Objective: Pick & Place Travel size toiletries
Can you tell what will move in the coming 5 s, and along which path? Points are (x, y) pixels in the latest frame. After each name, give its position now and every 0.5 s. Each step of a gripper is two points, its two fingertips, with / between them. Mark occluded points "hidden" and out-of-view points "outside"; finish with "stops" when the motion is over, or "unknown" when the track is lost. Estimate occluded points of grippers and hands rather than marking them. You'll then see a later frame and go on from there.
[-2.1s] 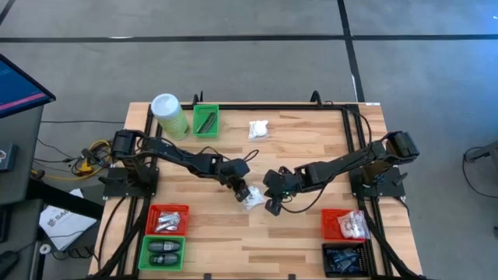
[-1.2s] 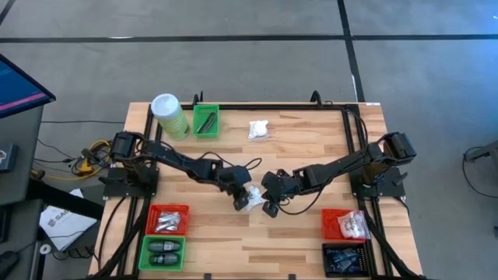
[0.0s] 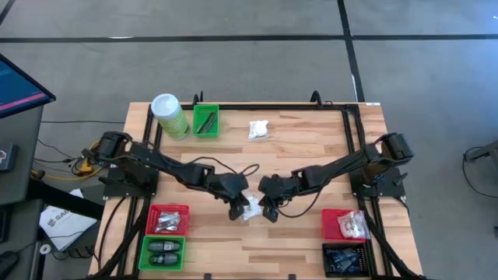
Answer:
robot's left gripper: (249, 204)/(249, 204) (237, 207)/(237, 208) (236, 209)/(239, 212) (235, 207)/(240, 211) (233, 208)/(239, 211) (232, 211)/(237, 214) (231, 211)/(237, 214) (232, 211)/(238, 214) (238, 208)/(243, 210) (241, 203)/(246, 204) (243, 211)/(248, 212)

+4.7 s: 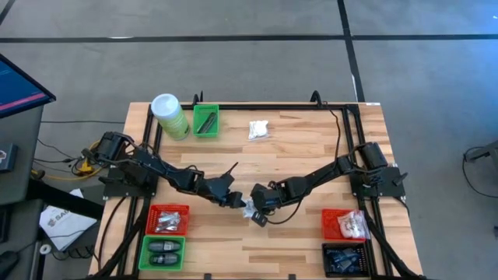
clear bag of white toiletries: (251, 208) (253, 211) (251, 212) (247, 213) (237, 195) (234, 192) (233, 181) (226, 155) (219, 135) (225, 145) (230, 155)
robot's left gripper: (241, 204)/(246, 205) (245, 213)/(250, 213) (247, 212)/(248, 212) (243, 215)/(243, 215) (231, 198)/(231, 198) (229, 194)/(229, 194) (228, 183)/(229, 183) (224, 160)/(224, 160) (203, 125)/(203, 125) (210, 127)/(211, 127) (222, 152)/(223, 152)
robot's right gripper: (257, 208)/(257, 208) (256, 208)/(256, 208) (256, 208)/(256, 208) (257, 207)/(258, 206) (257, 206)/(257, 197) (263, 195)/(261, 189) (264, 191)/(263, 187) (263, 169)/(263, 169) (265, 146)/(265, 146) (266, 143)/(266, 143) (271, 153)/(271, 153)

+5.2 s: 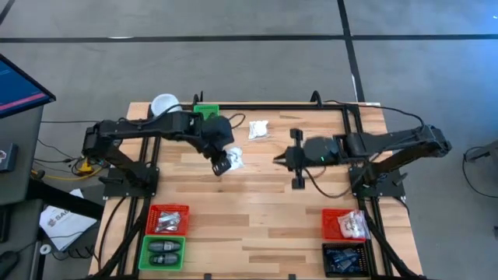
clear bag of white toiletries: (233, 159) (246, 159) (259, 159) (272, 159) (275, 155) (275, 150) (276, 150) (278, 151) (285, 162) (293, 173) (294, 180)
robot's left gripper: (227, 161)/(227, 161) (245, 174)/(245, 174) (255, 174)/(255, 174) (265, 164)/(265, 164) (269, 159)/(269, 160) (269, 156)/(269, 156) (270, 153)/(270, 153) (269, 154)/(270, 154) (266, 157)/(269, 159) (261, 162)/(262, 171) (274, 168)/(276, 180)
robot's right gripper: (273, 160)/(273, 159) (273, 189)/(275, 176) (273, 189)/(274, 179) (276, 187)/(279, 172) (275, 176)/(278, 160) (273, 172)/(276, 157) (272, 162)/(273, 155) (272, 158)/(272, 157) (279, 158)/(279, 158) (291, 173)/(291, 173) (292, 175)/(292, 175)

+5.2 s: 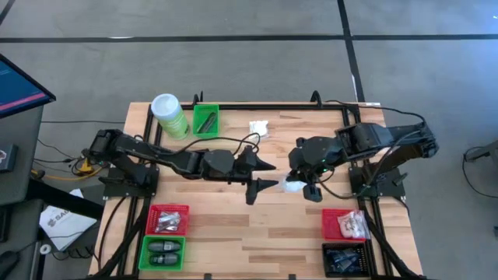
clear bag of white toiletries: (293, 182) (286, 184) (284, 185) (280, 186) (269, 175) (252, 148) (244, 135) (244, 134) (244, 134) (244, 133) (243, 137)
robot's left gripper: (276, 169)/(278, 182) (277, 174)/(278, 186) (278, 179)/(279, 187) (277, 186)/(277, 187) (265, 176)/(265, 176) (247, 150)/(247, 150) (234, 137)/(235, 137) (235, 139)/(235, 139) (236, 137)/(237, 137) (238, 138)/(238, 138) (234, 142)/(239, 149)
robot's right gripper: (287, 179)/(287, 179) (279, 180)/(279, 180) (278, 180)/(278, 180) (276, 175)/(276, 170) (274, 163)/(278, 154) (265, 162)/(270, 158) (245, 153)/(251, 154) (237, 143)/(244, 145) (237, 144)/(242, 145) (238, 144)/(239, 144) (245, 149)/(245, 149)

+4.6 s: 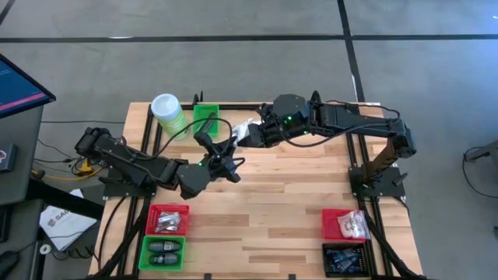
clear bag of white toiletries: (244, 132) (243, 138) (265, 160) (280, 190) (278, 202) (275, 198) (273, 192) (275, 181) (272, 150) (269, 138) (269, 138)
robot's left gripper: (238, 138)/(238, 138) (233, 143)/(240, 153) (243, 160)/(252, 176) (259, 183)/(259, 199) (268, 183)/(264, 197) (275, 187)/(272, 201) (273, 196)/(272, 197) (273, 182)/(273, 183) (272, 150)/(272, 151) (269, 136)/(269, 137) (268, 138)/(267, 139)
robot's right gripper: (239, 143)/(239, 143) (247, 150)/(247, 150) (270, 166)/(270, 166) (300, 198)/(300, 198) (289, 208)/(289, 208) (286, 204)/(286, 204) (284, 199)/(284, 197) (288, 158)/(291, 151) (294, 142)/(297, 133) (292, 141)/(295, 132) (277, 145)/(282, 136)

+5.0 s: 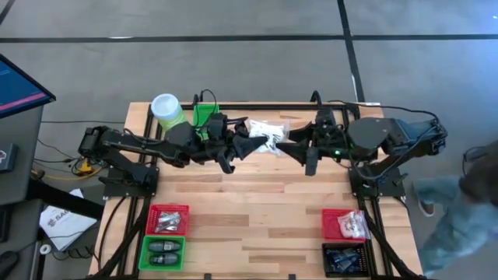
clear bag of white toiletries: (269, 138) (269, 138) (269, 143) (280, 155) (304, 182) (328, 209) (342, 224) (341, 222) (344, 224) stops
robot's left gripper: (268, 138)/(267, 139) (268, 138)/(267, 139) (268, 140)/(267, 144) (248, 129)/(252, 142) (248, 135)/(252, 149) (248, 146)/(253, 159) stops
robot's right gripper: (277, 145)/(282, 136) (280, 142)/(282, 139) (282, 144)/(282, 144) (288, 157)/(288, 157) (314, 182)/(314, 182) (338, 216)/(338, 216) (345, 228)/(345, 228) (346, 219)/(346, 219) (351, 225)/(351, 225) (358, 220)/(370, 218) (363, 222)/(373, 220)

